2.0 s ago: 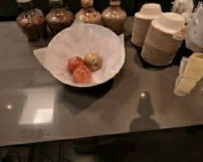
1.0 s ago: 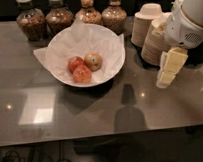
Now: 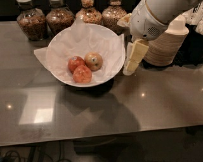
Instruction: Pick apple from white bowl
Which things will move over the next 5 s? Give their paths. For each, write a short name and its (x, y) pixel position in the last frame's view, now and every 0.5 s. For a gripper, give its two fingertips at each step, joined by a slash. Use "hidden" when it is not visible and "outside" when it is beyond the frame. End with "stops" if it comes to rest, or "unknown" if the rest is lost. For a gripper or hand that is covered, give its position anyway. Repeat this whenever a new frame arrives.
robot gripper with yellow fingers: (127, 74)/(118, 24) (117, 71)/(108, 27) (107, 68)/(98, 31) (104, 67)/(95, 34) (100, 67)/(93, 37) (100, 68)/(91, 37) (105, 74)/(94, 27) (98, 69)/(91, 37) (97, 69)/(90, 42) (98, 70)/(90, 44) (98, 70)/(88, 45)

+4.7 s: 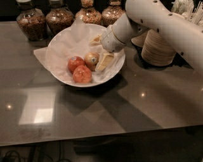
yellow-red apple with sticker: (93, 61) (93, 61) (93, 61) (93, 61) (93, 61) (93, 61) (93, 61) (92, 59) (93, 57) (92, 54) (89, 54)
robot gripper with yellow fingers: (98, 71)/(89, 44) (97, 70)/(88, 46) (97, 71)/(88, 47) (95, 70)/(88, 51) (95, 70)/(88, 51) (95, 70)/(88, 51) (95, 70)/(88, 51) (95, 67)/(88, 48) (95, 64)/(88, 46) (94, 62)/(87, 42) (92, 62)/(85, 41)

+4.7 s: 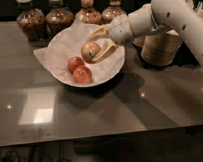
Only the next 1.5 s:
yellow-red apple with sticker: (91, 53) (88, 55) (85, 56) (83, 58)
robot gripper with yellow fingers: (94, 61)/(87, 40) (91, 63)/(83, 41) (89, 66)/(80, 42) (87, 68)/(78, 42)

